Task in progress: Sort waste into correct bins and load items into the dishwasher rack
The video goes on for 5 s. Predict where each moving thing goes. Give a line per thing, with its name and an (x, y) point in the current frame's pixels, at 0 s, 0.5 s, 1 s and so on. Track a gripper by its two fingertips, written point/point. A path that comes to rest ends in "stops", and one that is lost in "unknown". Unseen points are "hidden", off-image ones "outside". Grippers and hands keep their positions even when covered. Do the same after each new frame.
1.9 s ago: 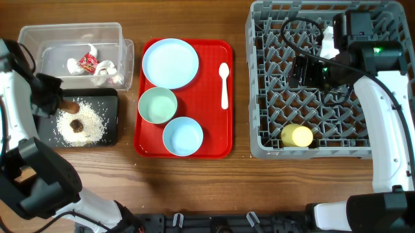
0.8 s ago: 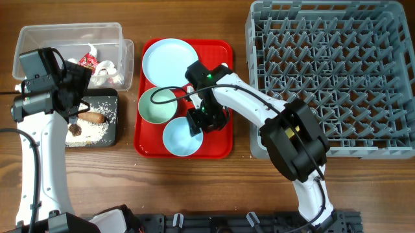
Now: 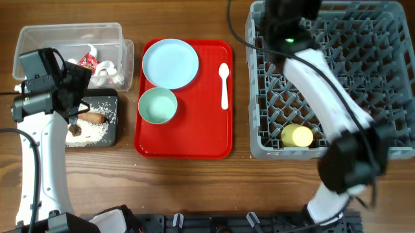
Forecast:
light blue bowl: hidden (283, 12) (272, 23) (267, 31) (267, 31) (267, 31) hidden (267, 31) stops
light green bowl: (158, 106) (158, 106) (158, 106) (158, 106) (158, 105) (175, 91) (230, 41) hidden hidden (289, 47) (288, 50)
robot's right gripper: outside (292, 10)/(293, 10) (267, 7)/outside (217, 23)/(238, 10) (166, 80)/(194, 77) (179, 104)/(179, 104) (290, 39)/(290, 39) (311, 51)/(311, 50) (311, 37)/(312, 36) (295, 37)/(296, 37) (296, 39)/(296, 39)

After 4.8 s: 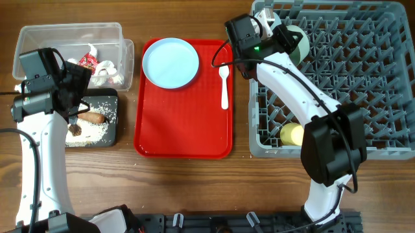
light green bowl: (294, 44) (280, 58) (269, 70) stops
light blue plate: (171, 63) (171, 63) (171, 63) (171, 63) (169, 70) (187, 70) hidden hidden (308, 41) stops
robot's right gripper: (300, 36)/(300, 35) (273, 50)/(279, 38) (229, 51)/(249, 28) (182, 63)/(199, 65) (191, 72)/(199, 73) (200, 84)/(200, 84) (373, 6)/(373, 6) (348, 20)/(348, 20) (281, 28)/(317, 17) (208, 64)/(226, 61) (216, 82)/(230, 80)

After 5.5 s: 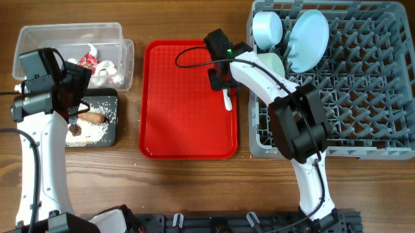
white plastic spoon: (225, 87) hidden hidden (282, 104) stops
robot's left gripper: (72, 107)/(83, 74) (72, 107)/(83, 74) (72, 107)/(83, 74) (72, 107)/(83, 74) (72, 107)/(83, 74) (72, 107)/(83, 74) (72, 107)/(83, 74) (72, 107)/(83, 74) (69, 92)/(87, 62) (107, 119)/(136, 111) (113, 128)/(142, 122)
robot's right gripper: (223, 83)/(226, 83) (263, 49)/(266, 49) (307, 98)/(309, 100) (307, 85)/(314, 111) (312, 78)/(347, 97) (283, 82)/(321, 72) (280, 126)/(313, 117) (282, 125)/(316, 116) stops

